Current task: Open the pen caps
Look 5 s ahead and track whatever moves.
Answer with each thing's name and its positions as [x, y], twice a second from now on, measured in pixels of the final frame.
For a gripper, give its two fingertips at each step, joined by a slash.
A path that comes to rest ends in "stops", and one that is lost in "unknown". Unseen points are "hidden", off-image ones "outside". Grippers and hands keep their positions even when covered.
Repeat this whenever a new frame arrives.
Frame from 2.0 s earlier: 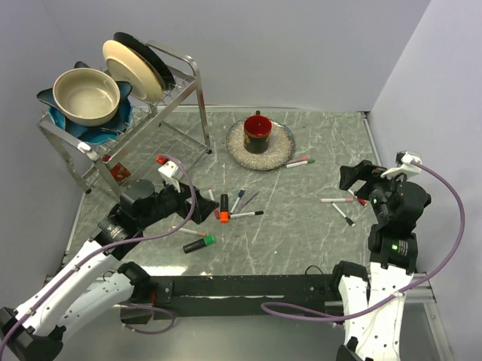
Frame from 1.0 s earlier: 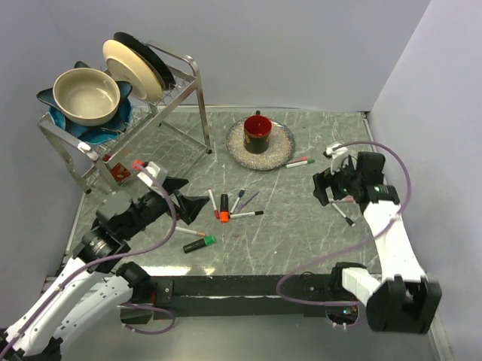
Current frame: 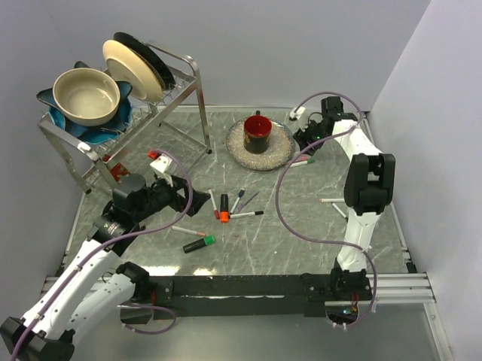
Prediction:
pink pen: [297, 160] [297, 160] hidden hidden hidden [295, 169] [293, 171] [292, 170] [291, 170] [292, 172] [292, 177]
translucent pink pen cap: [304, 159] hidden hidden hidden hidden hidden hidden [291, 183] [291, 183] hidden hidden
white pen with green tip: [300, 163] [300, 163] [300, 164] [301, 169] [301, 178] stops
green pen cap: [311, 161] hidden [312, 163] [312, 170] [311, 182] [310, 185] [310, 185] hidden hidden hidden hidden
robot's left gripper: [189, 182]/[209, 194] [189, 182]/[209, 194] [190, 182]/[210, 195] [191, 183]/[211, 196] [195, 186]/[213, 199] [209, 192]/[224, 200] [246, 206]/[259, 210] [282, 195]/[296, 196] [288, 194]/[298, 195] [294, 193]/[295, 193] [291, 201]/[293, 201]
robot's right gripper: [301, 153]/[307, 143] [301, 161]/[306, 153] [301, 161]/[306, 153] [301, 164]/[303, 159] [303, 177]/[304, 176] [302, 175]/[303, 174] [292, 181]/[293, 180] [292, 180]/[293, 180] [290, 180]/[290, 180] [289, 181]/[290, 182] [286, 184]/[290, 184]

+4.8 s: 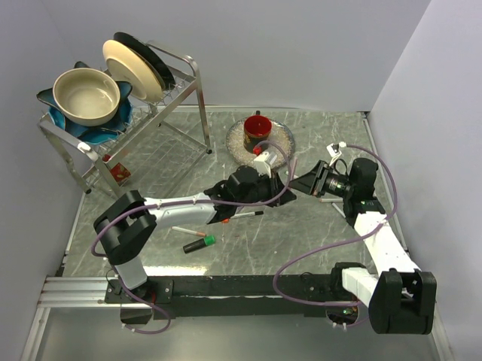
pink pen: [292, 174] [293, 184] [293, 183] [294, 180] [298, 162] [303, 149] [307, 181] [301, 199] [302, 208] stops
translucent pink pen cap: hidden [289, 196] [290, 195] [288, 198] [274, 219] [262, 238] hidden hidden hidden hidden hidden
robot's left gripper: [293, 196]/[295, 196] [293, 207]/[294, 207] [284, 199]/[293, 205] [290, 194]/[295, 197] [292, 196]/[292, 196] [268, 232]/[268, 232] [240, 227]/[241, 227] [230, 234]/[231, 235] [231, 233]/[234, 234] [229, 233]/[237, 235] [224, 222]/[241, 226]
robot's right gripper: [288, 183]/[290, 183] [287, 184]/[289, 184] [289, 182]/[289, 182] [289, 183]/[289, 183] [288, 181]/[289, 181] [299, 147]/[300, 147] [305, 181]/[305, 181] [298, 202]/[298, 202] [301, 209]/[302, 208] [302, 214]/[307, 211] [303, 210]/[310, 205]

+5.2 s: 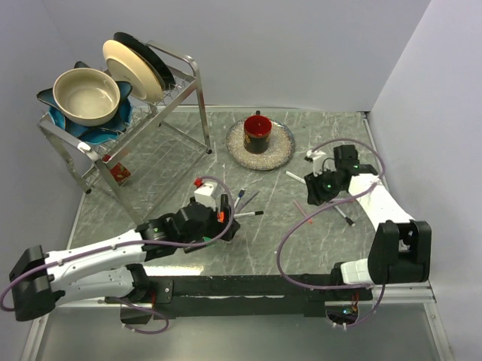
white pen with salmon tip: [337, 200] [337, 200] [337, 200] [337, 198] [328, 179] [317, 169] [306, 183] [305, 177] [304, 177] [302, 178] [298, 183]
salmon pen cap: [349, 200] [349, 200] [349, 200] [348, 200] [337, 186] [320, 181] [300, 197] [298, 191] [297, 191] [296, 193] [288, 199]
robot's left gripper: [217, 218]/[238, 224] [210, 220]/[232, 226] [209, 219]/[231, 225] [209, 217]/[231, 223] [219, 217]/[239, 222] [249, 207]/[264, 213] [282, 191]/[293, 194] [294, 192]/[302, 193] [301, 197]/[302, 198] [301, 198]/[302, 198] [284, 214]/[284, 214]
robot's right gripper: [308, 202]/[316, 198] [326, 202]/[332, 192] [328, 204]/[330, 196] [327, 196]/[327, 194] [322, 173]/[323, 171] [312, 155]/[314, 154] [308, 173]/[309, 173] [307, 169]/[308, 170] [306, 169]/[307, 170] [297, 174]/[300, 175] [298, 174]/[298, 174]

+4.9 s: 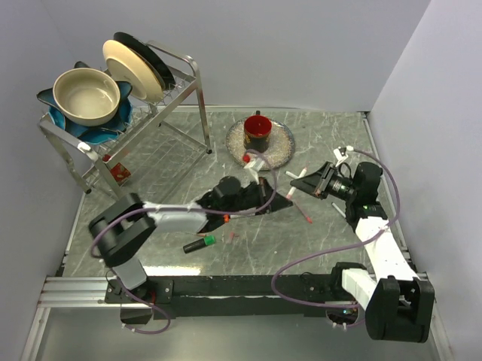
white pen with salmon tip: [297, 183] [311, 181] [318, 185] [316, 198] [314, 207] [310, 209] stops
salmon pen cap: [288, 199] hidden hidden hidden hidden hidden hidden [224, 240] stops
robot's left gripper: [291, 205]/[292, 205] [257, 235]/[258, 235] [225, 236]/[226, 237] [220, 238]/[221, 238] [221, 239]/[224, 240] [221, 240]/[227, 241] [222, 234]/[235, 236] [214, 228]/[234, 233] [210, 224]/[230, 229] stops
robot's right gripper: [294, 180]/[294, 181] [317, 161]/[318, 162] [314, 189]/[315, 188] [314, 200]/[315, 200] [310, 207]/[312, 207] [308, 210]/[312, 209] [305, 207]/[311, 205] [300, 180]/[307, 173] [295, 182]/[300, 174] [297, 181]/[299, 179] [298, 181]/[299, 180]

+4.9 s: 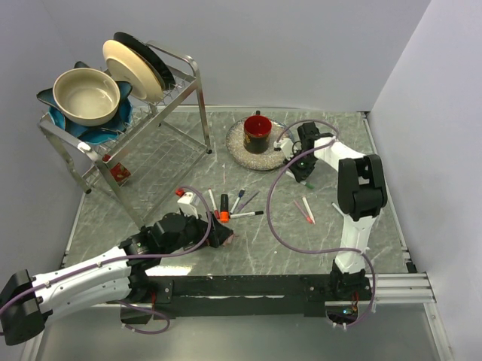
white pen with green tip: [300, 179] [303, 168] [307, 177] [306, 177] [306, 176] [304, 176] [302, 177] [300, 178] [320, 173] [329, 171] [323, 180]
green pen cap: [310, 185] [310, 179] [306, 191] [302, 192] hidden hidden hidden hidden hidden hidden hidden
robot's left gripper: [213, 225]/[232, 230] [223, 227]/[241, 232] [248, 215]/[264, 221] [278, 200]/[295, 205] [293, 194]/[308, 197] [300, 197]/[308, 199] [304, 196]/[304, 196] [302, 199]/[303, 199] [298, 212]/[299, 212] [260, 233]/[261, 234] [233, 236]/[235, 236]
robot's right gripper: [298, 181]/[298, 180] [305, 167]/[307, 166] [308, 177]/[309, 177] [305, 175]/[306, 176] [304, 175]/[305, 176] [302, 176]/[303, 176] [301, 177]/[301, 177] [294, 181]/[297, 183] [302, 183]/[302, 183] [326, 173]/[327, 174] [316, 183]/[318, 183]

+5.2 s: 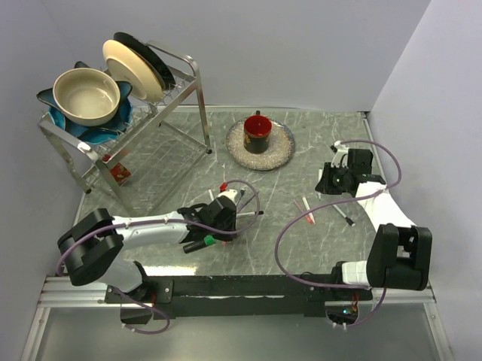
white pen with green tip: [319, 184] [319, 188] [319, 191] [319, 194] [316, 202] [314, 208] stops
white pen with black cap: [343, 214] [343, 214] [343, 214] [343, 214] [343, 214] [343, 214] [343, 214] [343, 212] [339, 203] [312, 188] [299, 193]
robot's left gripper: [233, 235]/[235, 235] [236, 230]/[237, 231] [235, 230]/[238, 231] [232, 228]/[240, 231] [223, 216]/[244, 224] [219, 217]/[241, 224] [214, 219]/[236, 227] [216, 217]/[238, 226] [228, 222]/[246, 230] [254, 214]/[269, 221] [288, 205]/[299, 207]
robot's right gripper: [317, 188]/[319, 188] [317, 192]/[319, 192] [316, 195]/[318, 195] [317, 199]/[318, 199] [315, 207]/[317, 207] [314, 208]/[324, 205] [332, 204]/[343, 199] [336, 211]/[337, 210] [335, 203]/[335, 203] [312, 180]/[312, 180] [299, 185]/[299, 185]

